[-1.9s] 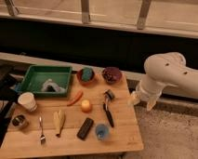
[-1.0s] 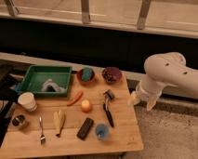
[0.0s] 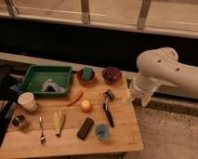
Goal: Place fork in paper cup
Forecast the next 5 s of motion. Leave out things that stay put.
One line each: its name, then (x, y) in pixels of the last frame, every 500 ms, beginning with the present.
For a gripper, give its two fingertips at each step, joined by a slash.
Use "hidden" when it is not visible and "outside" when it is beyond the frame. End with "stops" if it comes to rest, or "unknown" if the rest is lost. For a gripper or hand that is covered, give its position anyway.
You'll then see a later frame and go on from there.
robot's right gripper: (125, 103)/(146, 104) (100, 100)/(120, 97) (74, 101)/(94, 95) (72, 101)/(92, 96) (58, 106)/(77, 98) (44, 112)/(63, 103) (34, 114)/(53, 105) (35, 114)/(54, 105) (31, 118)/(49, 109) (32, 123)/(50, 114) (31, 128)/(49, 119)

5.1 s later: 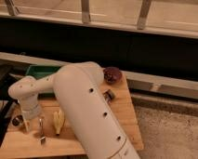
metal fork: (42, 131) (42, 131) (43, 130) (43, 131) (42, 127) (41, 123) (41, 112) hidden hidden hidden hidden
robot's right gripper: (30, 130)/(48, 120) (34, 132)/(50, 124) (42, 128)/(44, 126) (43, 127)/(44, 126) (43, 127)/(44, 126) (43, 123)/(44, 123) (42, 108)/(44, 108) (43, 89)/(45, 89) (36, 76)/(38, 76) (29, 79)/(31, 79) (25, 73)/(26, 73)

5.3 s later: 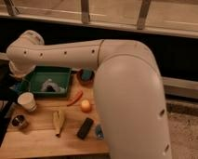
metal fork: (24, 79) (22, 87) (21, 89) (20, 88) (19, 87) (20, 87) (22, 86) (26, 86) (24, 87) (23, 88) (24, 91)
robot's right gripper: (24, 73)/(26, 73) (22, 83)/(23, 82) (19, 83)/(21, 82) (20, 82)/(21, 82) (19, 81)/(21, 81) (19, 81)/(21, 81) (21, 81)/(23, 80) (26, 81)/(28, 81) (25, 82)/(26, 82) (23, 85)/(26, 84) (17, 87)/(32, 85)

